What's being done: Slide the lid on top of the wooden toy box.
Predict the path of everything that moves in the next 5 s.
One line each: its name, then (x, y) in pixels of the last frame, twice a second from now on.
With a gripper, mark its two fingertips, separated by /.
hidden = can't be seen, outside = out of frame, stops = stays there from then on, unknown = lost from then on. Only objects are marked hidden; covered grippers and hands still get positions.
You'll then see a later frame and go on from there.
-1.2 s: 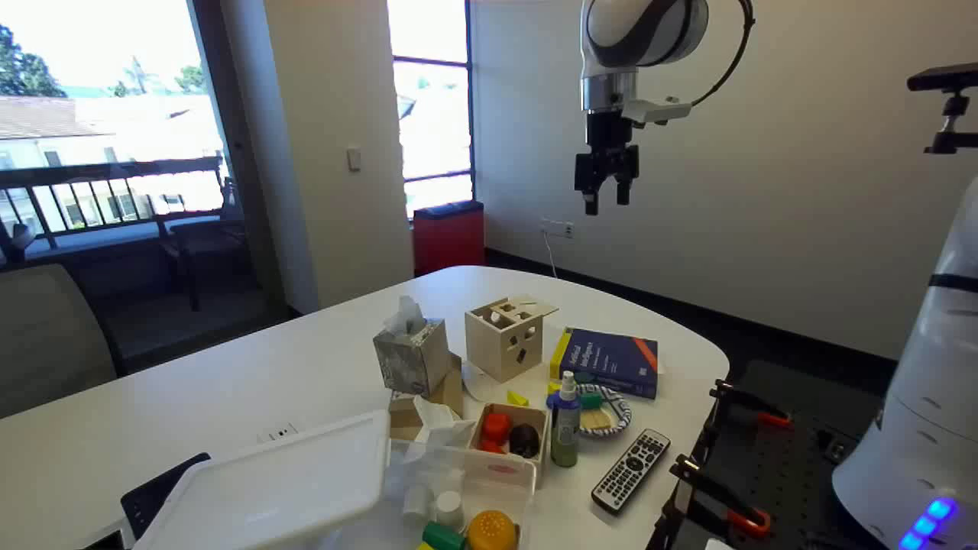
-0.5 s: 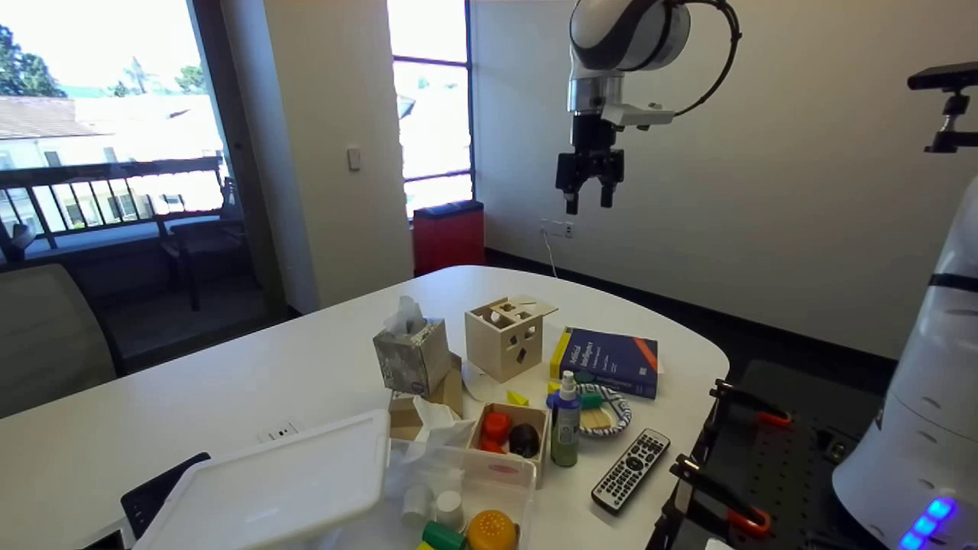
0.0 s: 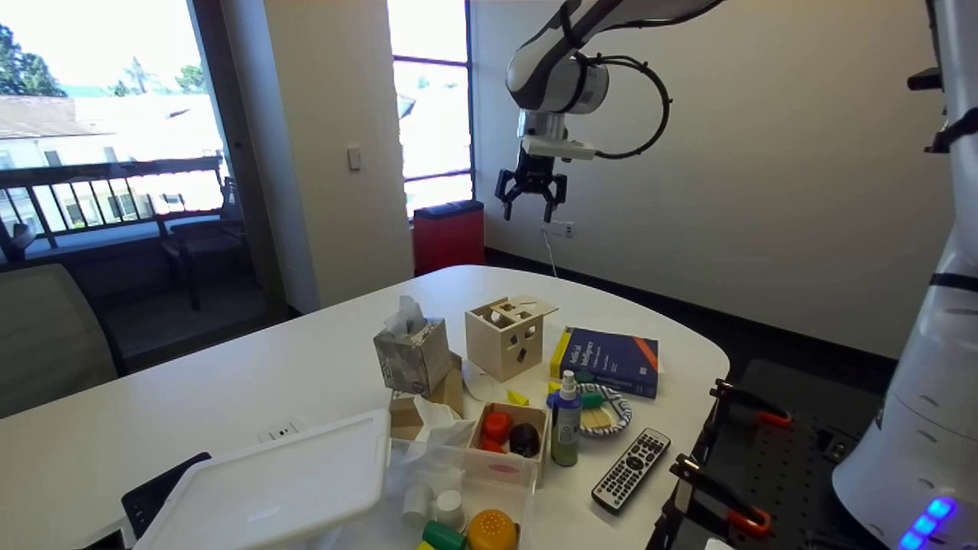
gripper: (545, 223)/(509, 221) (554, 249)/(521, 243) (569, 282)/(539, 275) (566, 289)/(536, 282) (562, 298)/(534, 291) (561, 301)/(534, 295) (561, 305)/(534, 299) (559, 308)/(532, 303) (552, 309)/(524, 305) stops

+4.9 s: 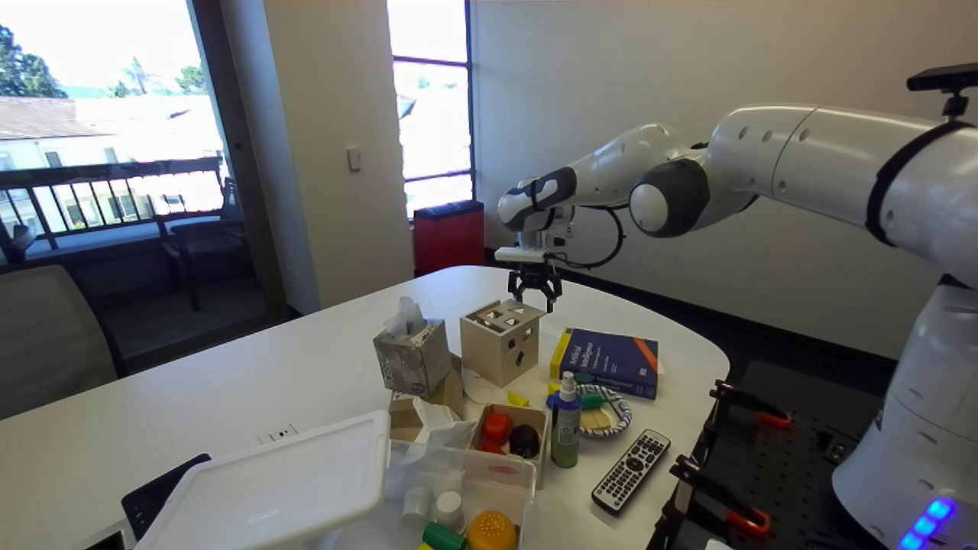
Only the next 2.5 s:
gripper: (549, 313)/(521, 309) (545, 315)/(516, 311) (540, 316)/(512, 312) (537, 316)/(508, 312) (532, 291)/(504, 286) (521, 256)/(490, 251)

